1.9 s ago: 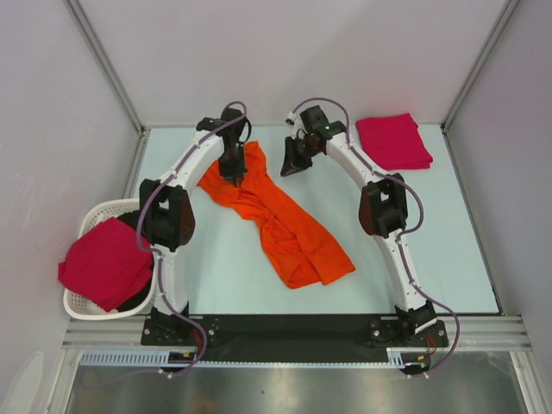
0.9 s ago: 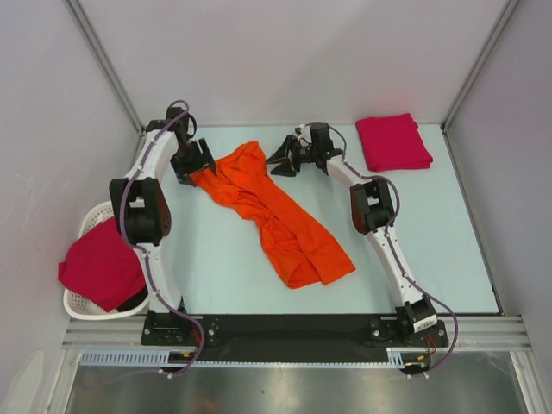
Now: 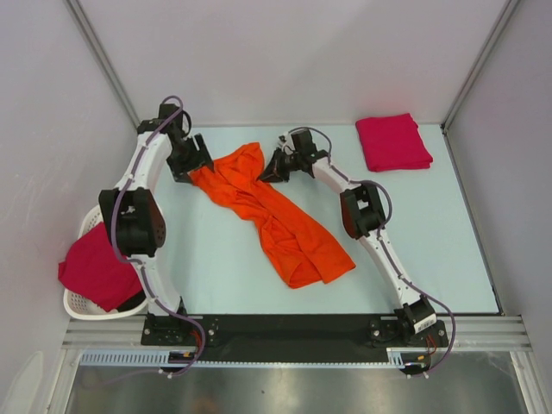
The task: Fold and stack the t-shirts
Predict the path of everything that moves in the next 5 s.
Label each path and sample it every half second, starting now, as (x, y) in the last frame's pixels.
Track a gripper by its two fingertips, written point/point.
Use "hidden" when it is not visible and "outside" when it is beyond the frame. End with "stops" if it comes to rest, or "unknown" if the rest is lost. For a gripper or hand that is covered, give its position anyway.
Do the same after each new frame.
robot's left gripper: (194, 182)/(213, 172) (210, 185)/(210, 185) (218, 187)/(231, 181) (219, 187)/(234, 180) (199, 176)/(213, 165) (216, 178)/(228, 166) (241, 173)/(244, 170) (239, 173)/(247, 165) (237, 173)/(247, 163) (213, 167)/(232, 154) (223, 206)/(246, 200)
robot's right gripper: (258, 181)/(258, 181) (276, 167)/(276, 167) (286, 163)/(289, 165) (291, 160)/(297, 163) (297, 159)/(303, 162) (293, 165)/(298, 168) (327, 184)/(327, 184) (327, 210)/(337, 213) (334, 249)/(348, 253) (331, 250)/(344, 254) (306, 249)/(318, 251)

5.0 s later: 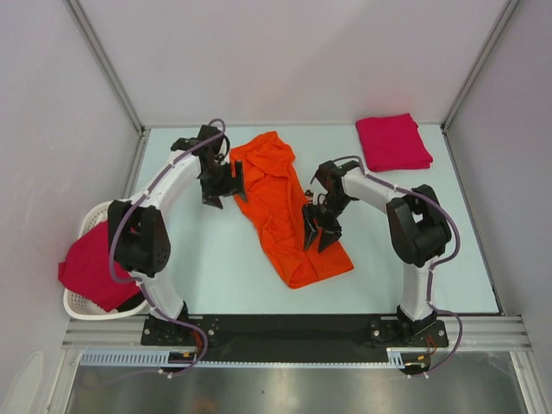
robot's left gripper: (223, 206)/(246, 200) (213, 224)/(237, 220) (211, 229)/(236, 226) (211, 227)/(235, 224) (211, 227)/(235, 224) (213, 229)/(237, 227) (215, 231)/(239, 229) (216, 227)/(241, 226) (224, 171)/(251, 168) (221, 174)/(246, 169) (221, 177)/(246, 173)
robot's right gripper: (306, 249)/(318, 251) (301, 263)/(314, 264) (303, 262)/(312, 269) (285, 260)/(292, 265) (294, 265)/(294, 265) (300, 265)/(300, 265) (307, 271)/(307, 271) (310, 275)/(317, 275) (276, 194)/(295, 198) (257, 164)/(266, 175) (257, 163)/(265, 174)

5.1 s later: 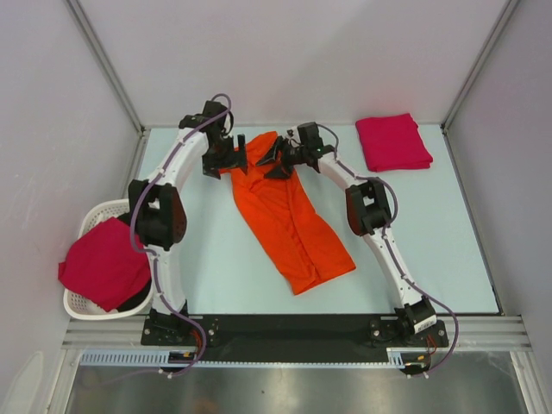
robot's left gripper: (221, 178)/(246, 173) (221, 180)/(246, 176) (219, 177)/(244, 173) (220, 182)/(245, 178) (222, 184)/(246, 181) (223, 187)/(246, 183) (225, 167)/(248, 163) (244, 174)/(244, 174) (263, 198)/(263, 198) (254, 210)/(254, 210) (261, 220)/(261, 220)
robot's right gripper: (256, 166)/(264, 177) (257, 174)/(266, 184) (250, 179)/(255, 183) (252, 182)/(252, 182) (263, 167)/(263, 167) (268, 178)/(268, 178) (274, 175)/(277, 177) (305, 185)/(305, 185) (319, 219)/(319, 219) (301, 194)/(301, 194) (300, 194)/(300, 194)

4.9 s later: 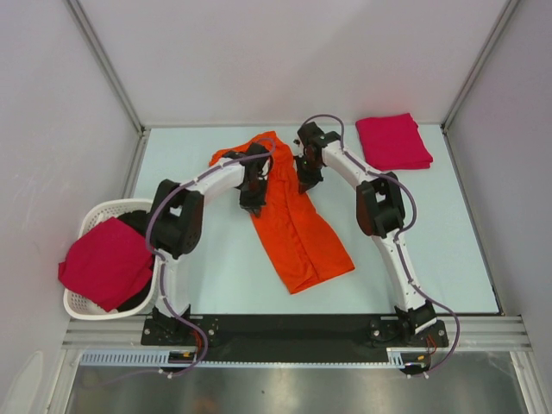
orange t-shirt: (285, 212) (280, 210) (272, 208) (270, 209) (270, 209) (270, 209) (270, 209) (270, 210) (269, 215) (268, 219) (268, 219)
robot's left gripper: (259, 216)/(259, 216) (259, 218)/(259, 218) (221, 203)/(221, 203) (249, 205)/(249, 205) (232, 194)/(232, 194) (230, 255)/(230, 255) (252, 254)/(252, 254) (256, 259)/(256, 259) (244, 283)/(244, 283) (254, 248)/(264, 251) (215, 219)/(241, 210)
robot's right gripper: (300, 193)/(300, 193) (301, 194)/(301, 194) (299, 206)/(299, 206) (296, 215)/(296, 215) (299, 177)/(299, 177) (316, 246)/(316, 246) (305, 249)/(305, 249) (300, 261)/(300, 261) (302, 279)/(302, 279) (294, 244)/(294, 244) (329, 197)/(336, 201)

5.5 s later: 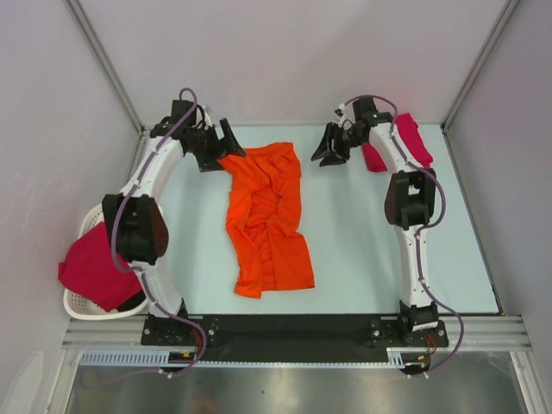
robot's left gripper: (224, 168)/(245, 155) (229, 166)/(247, 151) (219, 174)/(236, 158) (222, 179)/(238, 163) (258, 171)/(258, 171) (257, 160)/(257, 160) (254, 155)/(265, 138) (224, 168)/(242, 152) (218, 249)/(237, 236) (218, 269)/(237, 257) (231, 279)/(247, 269)
robot's right gripper: (313, 160)/(320, 165) (313, 161)/(319, 168) (298, 164)/(303, 171) (288, 163)/(293, 170) (286, 171)/(286, 171) (292, 157)/(292, 157) (290, 146)/(301, 154) (307, 165)/(323, 175) (310, 227)/(324, 234) (311, 254)/(324, 263) (289, 258)/(299, 264)

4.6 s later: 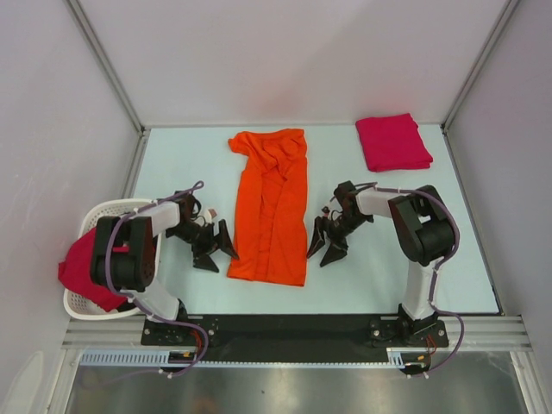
robot's left gripper: (219, 270)/(238, 258) (235, 277)/(242, 273) (239, 278)/(239, 278) (247, 283)/(247, 283) (216, 269)/(243, 266) (210, 224)/(238, 221) (212, 226)/(241, 225) (220, 229)/(249, 230) (222, 229)/(252, 231) (222, 226)/(251, 228) (227, 168)/(255, 166)
robot's right gripper: (307, 257)/(319, 265) (291, 260)/(297, 263) (297, 265)/(297, 265) (301, 268)/(302, 268) (305, 234)/(315, 236) (284, 175)/(292, 179) (273, 160)/(279, 165) (270, 163)/(275, 167) (275, 167)/(281, 171) (272, 164)/(278, 167) (280, 158)/(286, 160)

